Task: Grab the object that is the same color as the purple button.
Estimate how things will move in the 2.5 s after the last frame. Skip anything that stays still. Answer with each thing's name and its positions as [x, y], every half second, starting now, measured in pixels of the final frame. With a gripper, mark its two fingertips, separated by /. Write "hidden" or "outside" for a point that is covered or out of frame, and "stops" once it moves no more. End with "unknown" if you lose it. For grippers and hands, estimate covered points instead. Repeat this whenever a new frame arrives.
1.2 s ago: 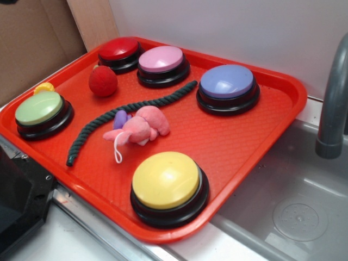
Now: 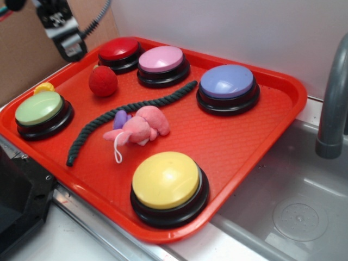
small purple toy: [123, 120] [122, 122] [121, 123] [122, 124] [118, 121] [108, 114]
pink plush bunny: [141, 127] [143, 126] [146, 125] [151, 122] [154, 117] [149, 113]
robot's right gripper: [64, 28]/[80, 51] [100, 64]/[108, 89] [113, 95]/[122, 121] [127, 111]/[137, 140] [122, 117]/[132, 135] [109, 117]/[121, 131]

